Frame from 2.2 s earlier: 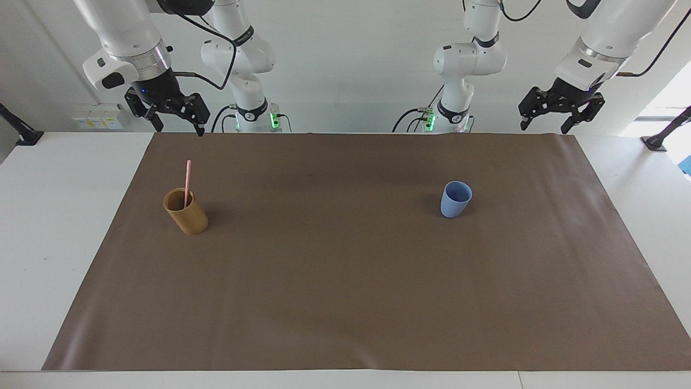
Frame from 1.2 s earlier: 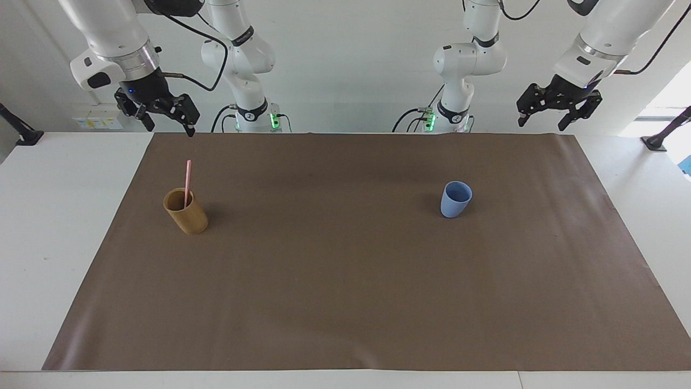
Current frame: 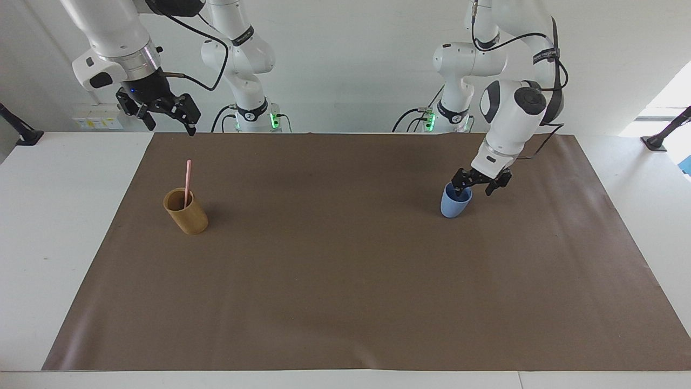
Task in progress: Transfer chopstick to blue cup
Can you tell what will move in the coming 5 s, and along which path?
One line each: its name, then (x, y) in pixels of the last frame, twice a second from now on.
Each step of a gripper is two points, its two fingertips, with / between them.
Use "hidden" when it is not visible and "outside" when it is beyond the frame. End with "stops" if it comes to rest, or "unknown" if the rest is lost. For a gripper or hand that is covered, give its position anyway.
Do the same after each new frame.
blue cup: (456, 199) (456, 199) (457, 202) (437, 203) (381, 204) (338, 208) (326, 212) stops
robot's left gripper: (459, 196)/(487, 195) (455, 199)/(481, 199) (465, 203)/(467, 203) (465, 203)/(467, 203) (384, 202)/(386, 202) (349, 209)/(350, 209) (338, 212)/(340, 212) (333, 215)/(342, 214) (330, 212)/(359, 208) (402, 193)/(435, 190) (488, 181)/(524, 180)
robot's right gripper: (154, 127)/(192, 133) (155, 127)/(192, 132) (155, 127)/(192, 132) (155, 127)/(192, 132) (155, 127)/(193, 132) (155, 127)/(193, 132) (155, 127)/(193, 132) (156, 129)/(193, 134) (168, 151)/(201, 157) (176, 162)/(208, 166) (176, 170)/(207, 169)

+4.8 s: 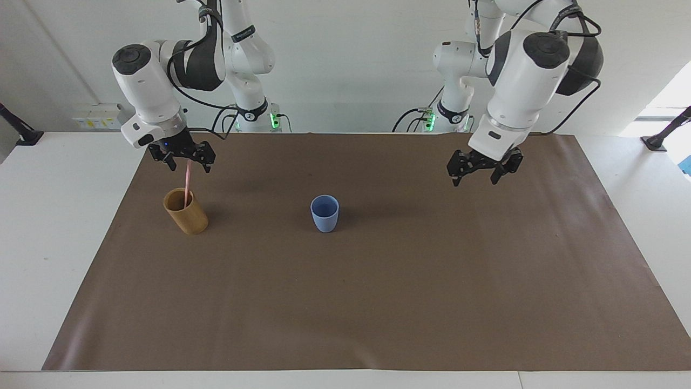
pink chopstick: (187, 191) (187, 191) (191, 194) (186, 193) (187, 177) (193, 159) (237, 151) (305, 142) (318, 160) (322, 173) (321, 181)
robot's left gripper: (457, 184)/(493, 182) (514, 174)/(551, 175) (536, 139)/(575, 141) (537, 129)/(577, 131) stops
robot's right gripper: (176, 169)/(208, 170) (182, 172)/(202, 171) (187, 172)/(192, 171) (180, 170)/(185, 170) (180, 147)/(185, 147) (182, 126)/(187, 126) (229, 117)/(233, 117) (299, 108)/(302, 109) (314, 127)/(317, 129) (319, 141)/(321, 143) (317, 153)/(320, 154)

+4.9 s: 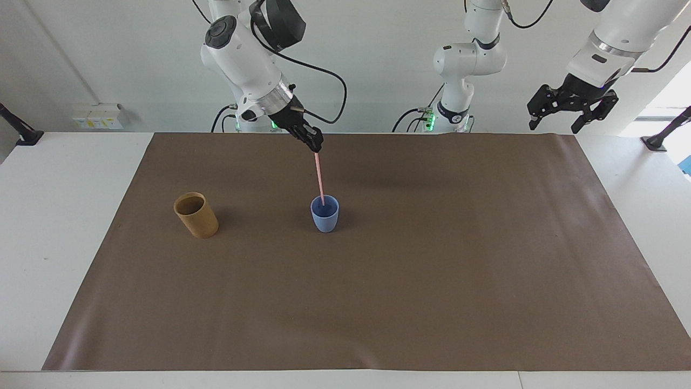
pink chopstick: (320, 179) (325, 186) (329, 191) stops
robot's right gripper: (317, 149)/(320, 150) (320, 159)/(324, 160) (315, 158)/(327, 161) (282, 160)/(306, 165) (249, 151)/(282, 154) (247, 147)/(283, 146) (223, 133)/(260, 133) (185, 123)/(226, 126) (176, 126)/(217, 131) stops

